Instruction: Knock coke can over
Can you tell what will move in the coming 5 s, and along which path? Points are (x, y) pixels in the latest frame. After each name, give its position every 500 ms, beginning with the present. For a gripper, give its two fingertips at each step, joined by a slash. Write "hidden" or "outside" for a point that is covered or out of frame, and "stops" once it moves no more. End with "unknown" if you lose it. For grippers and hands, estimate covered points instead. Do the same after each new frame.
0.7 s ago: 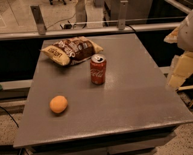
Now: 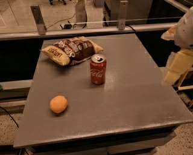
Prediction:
red coke can: (98, 69) (98, 69) (98, 69) (98, 69) (98, 69) (98, 69) (98, 69) (98, 69) (98, 69) (99, 68) (103, 63)
robot gripper: (164, 84)/(162, 37) (137, 65)/(140, 24) (125, 59)/(129, 21) (121, 62)/(124, 26) (116, 69)/(118, 35) (111, 72)/(111, 38) (106, 77)/(104, 43) (100, 78)/(100, 48) (95, 74)/(97, 52) (93, 69)/(96, 54) (96, 63)/(98, 49)

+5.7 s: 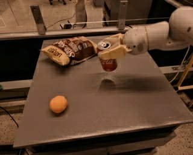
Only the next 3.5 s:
red coke can: (107, 56) (110, 57) (112, 57) (117, 63) (119, 70) (120, 76) (117, 78) (118, 78)
robot gripper: (100, 55)/(101, 43) (102, 61)/(101, 48) (104, 67)/(101, 54) (110, 77)/(107, 62) (113, 84)/(110, 69) (115, 89)/(111, 74) (121, 97)/(106, 64) (127, 90)/(115, 58)

